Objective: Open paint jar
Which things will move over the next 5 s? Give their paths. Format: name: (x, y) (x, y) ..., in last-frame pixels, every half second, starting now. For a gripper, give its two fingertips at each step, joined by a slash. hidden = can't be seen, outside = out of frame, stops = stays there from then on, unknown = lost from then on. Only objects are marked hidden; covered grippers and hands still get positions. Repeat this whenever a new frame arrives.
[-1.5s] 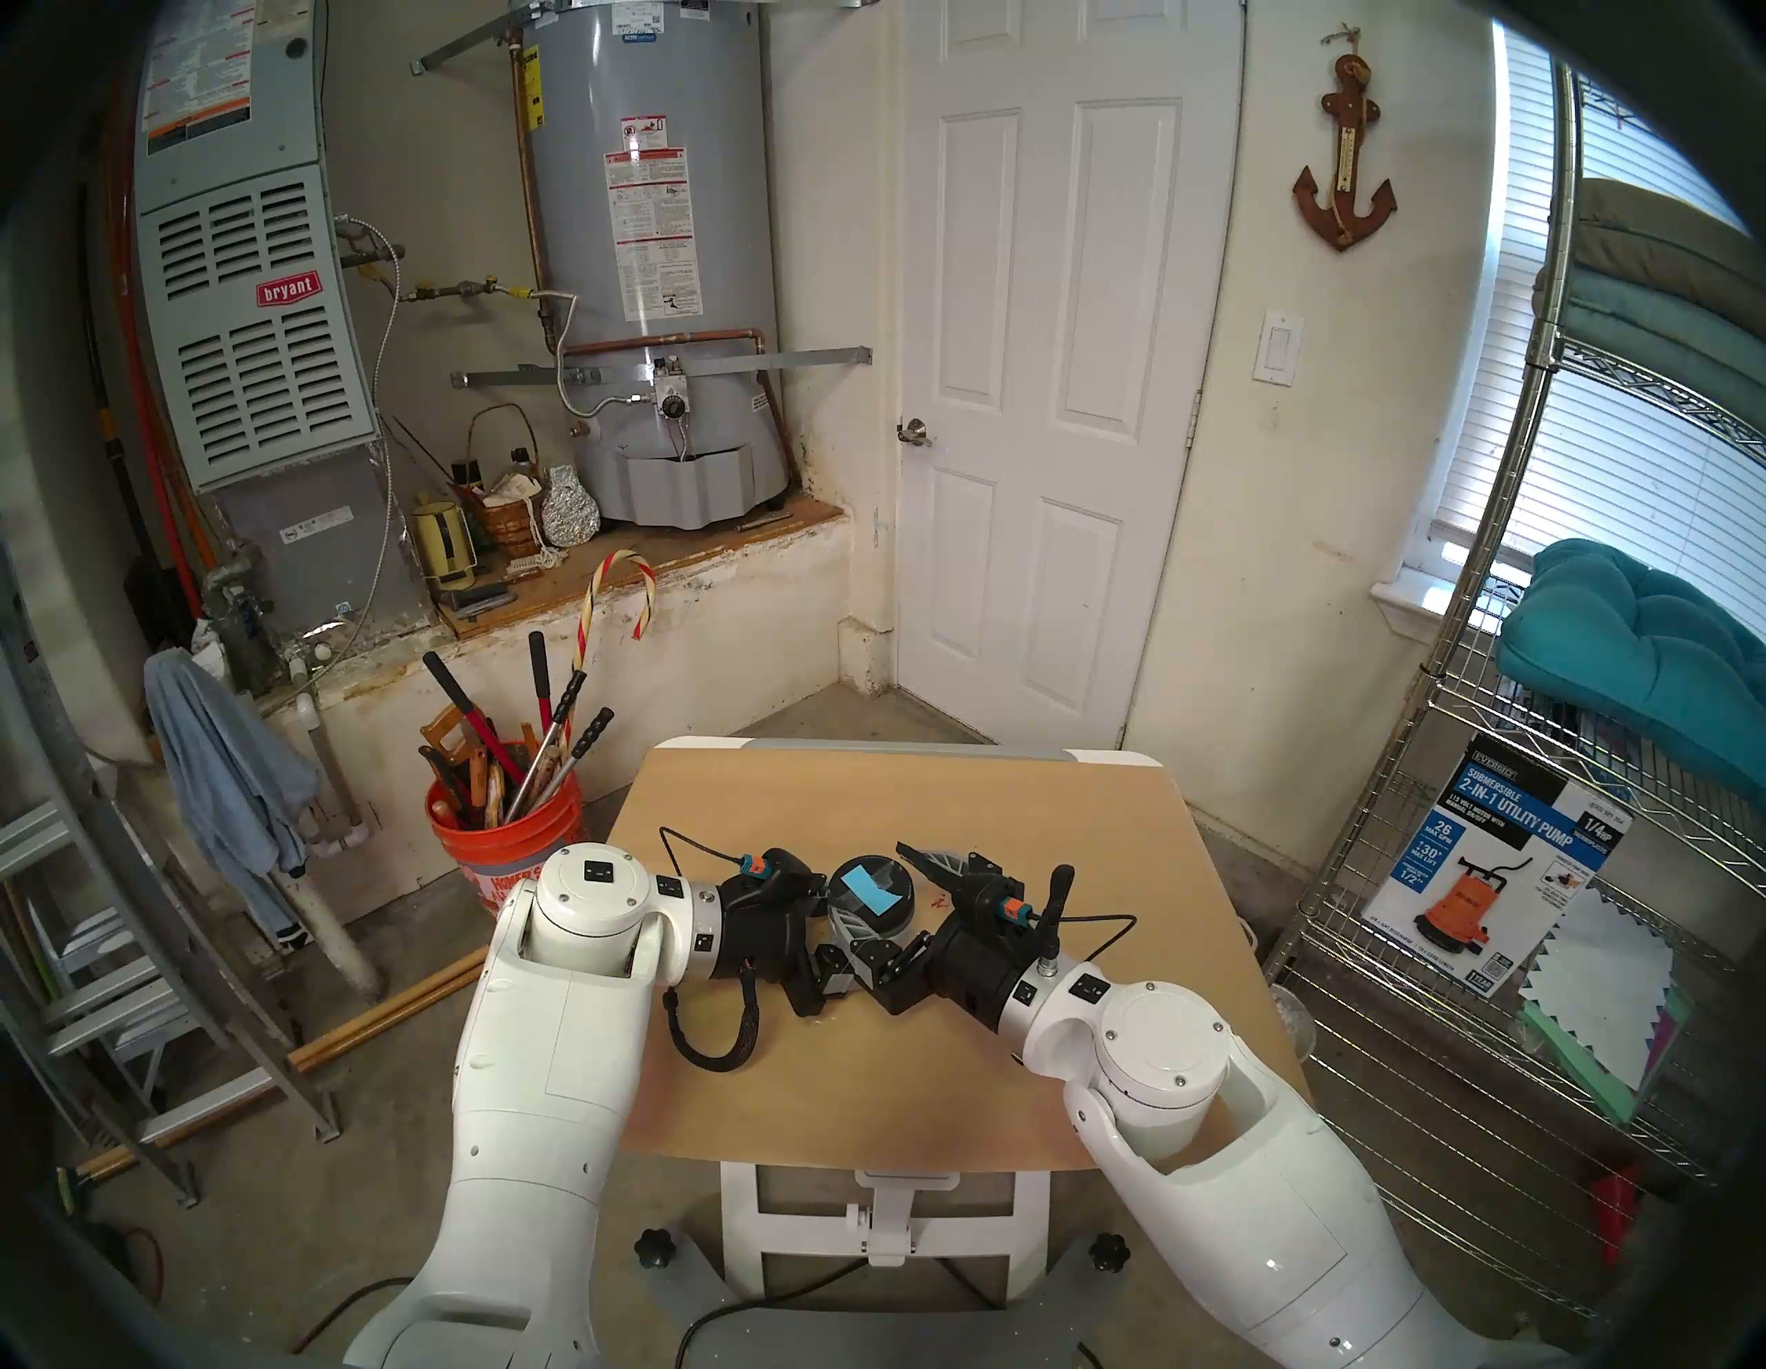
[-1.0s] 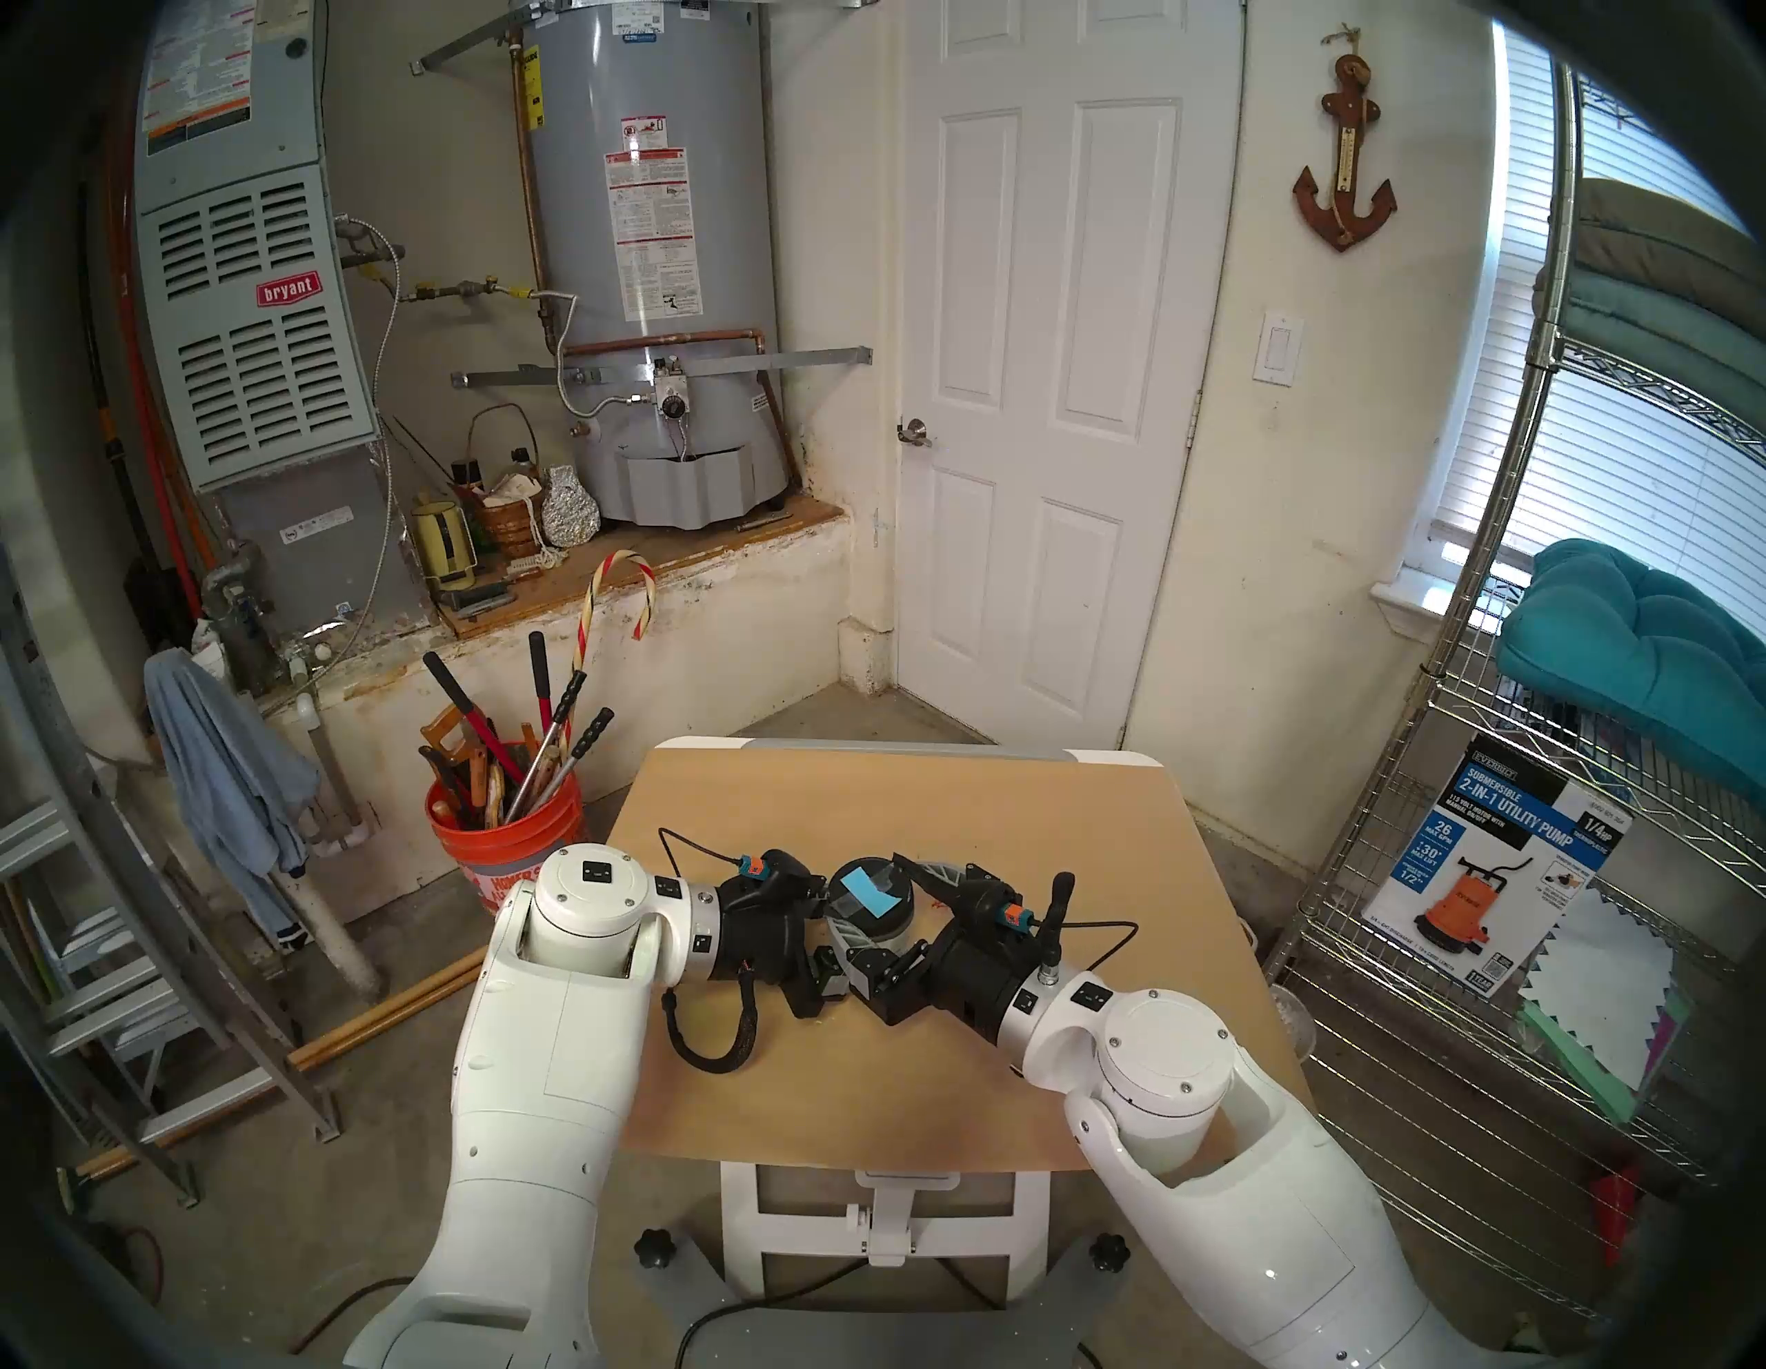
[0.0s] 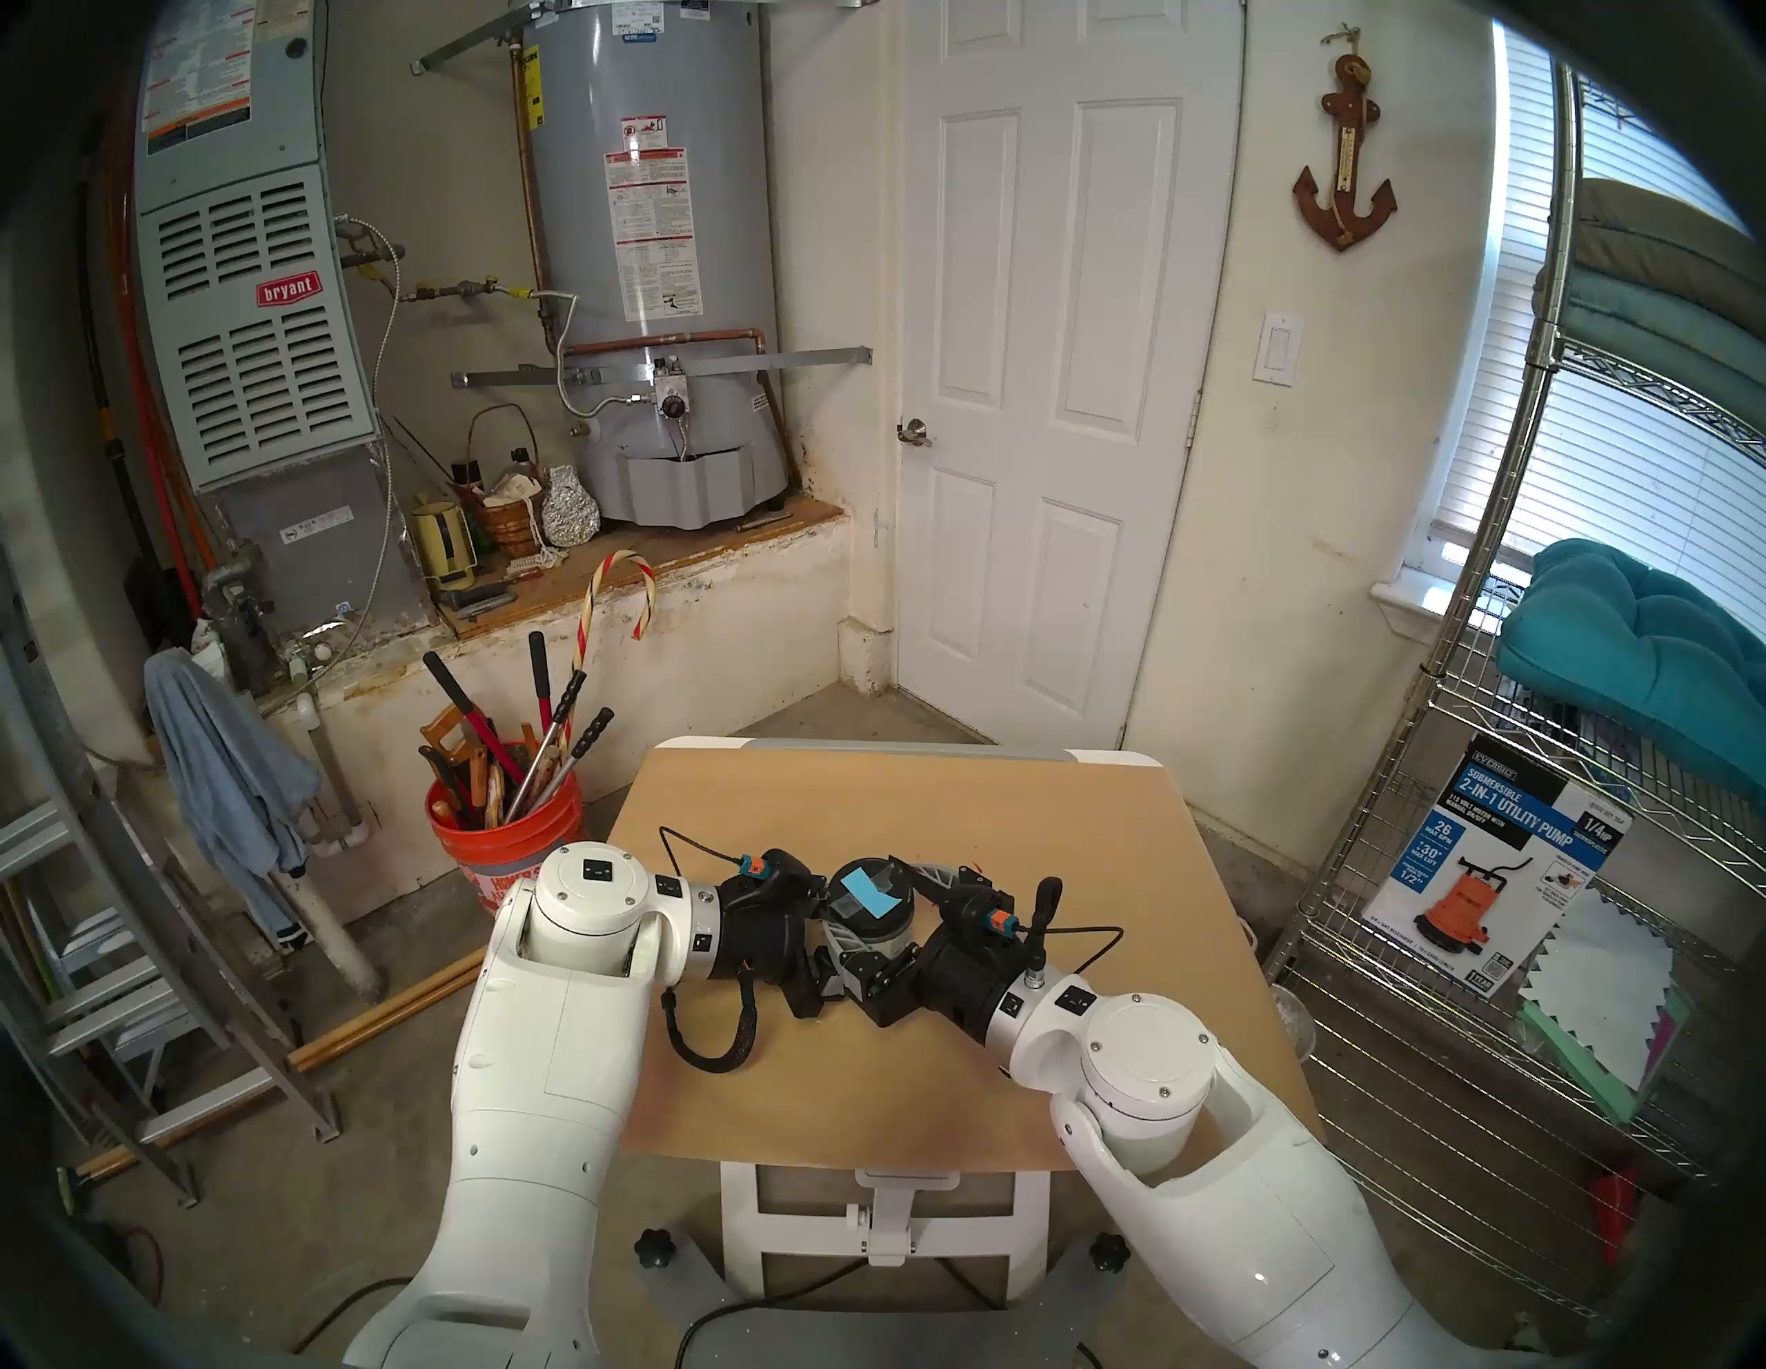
black jar lid with blue label: (872, 894) (870, 894) (868, 894) (867, 894) (869, 894) (871, 894) (872, 894) (872, 878) (900, 817) (944, 828) (968, 847)
robot's right gripper: (890, 868)/(823, 914) (872, 872)/(835, 906) (861, 868)/(837, 909) (854, 874)/(842, 916) (846, 876)/(841, 917) (853, 878)/(853, 919) (855, 880)/(856, 920) (851, 867)/(853, 909) (881, 806)/(872, 842) (925, 810)/(913, 843) (955, 831)/(942, 863)

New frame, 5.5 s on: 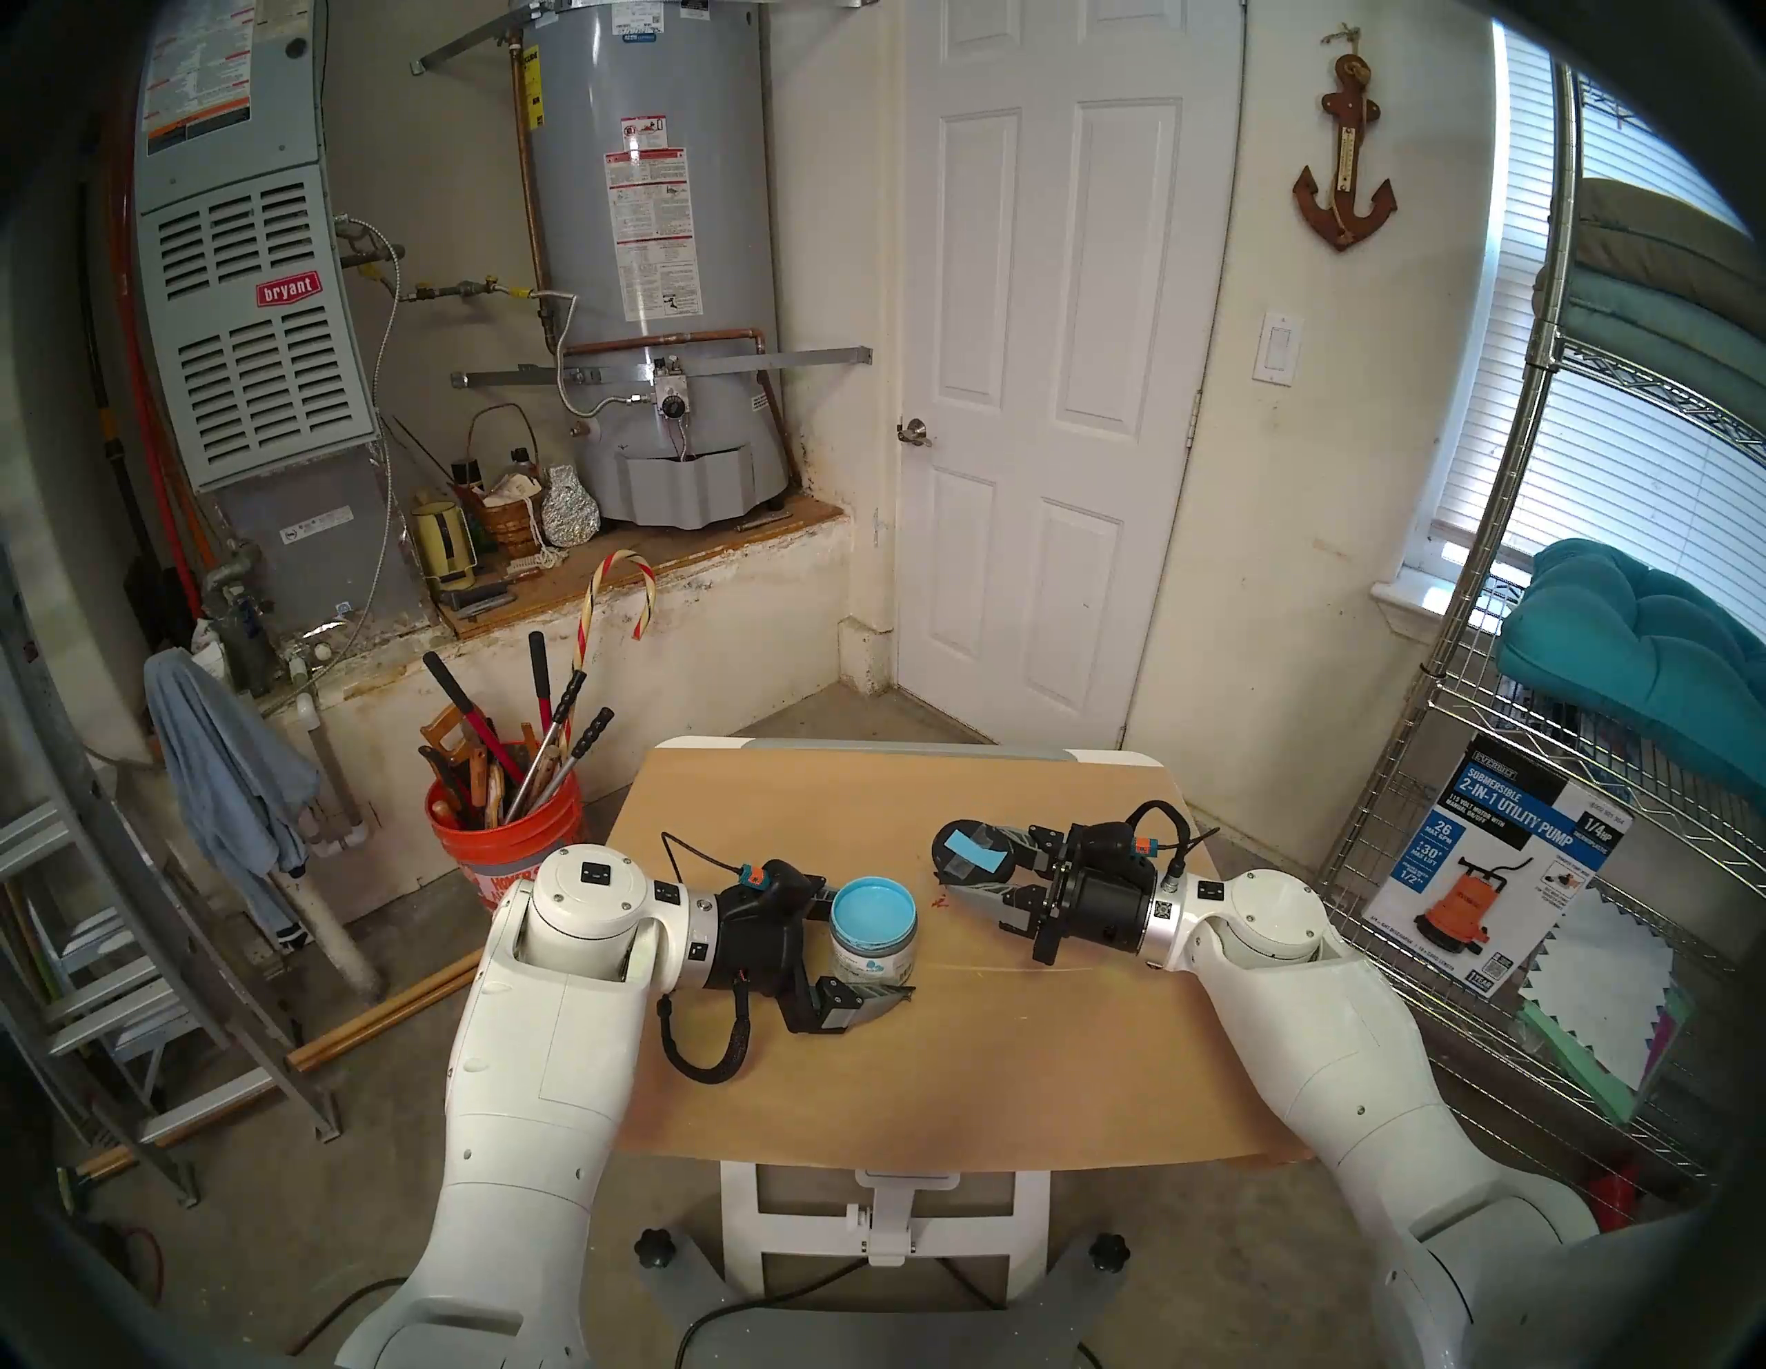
robot's left gripper: (881, 922)/(902, 976) (877, 921)/(903, 988) (871, 922)/(897, 989) (864, 925)/(892, 992) (846, 933)/(875, 1000) (819, 938)/(849, 1006) (765, 951)/(799, 1024) (677, 874)/(731, 940) (638, 737)/(708, 786) (722, 657)/(797, 698) (759, 620)/(840, 656)
robot's right gripper: (960, 837)/(946, 869) (959, 866)/(942, 896) (958, 864)/(937, 892) (967, 852)/(932, 894) (976, 849)/(941, 892) (980, 839)/(945, 883) (986, 825)/(949, 868) (995, 805)/(955, 846) (1017, 762)/(970, 797) (1046, 699)/(990, 727) (1093, 681)/(1028, 701)

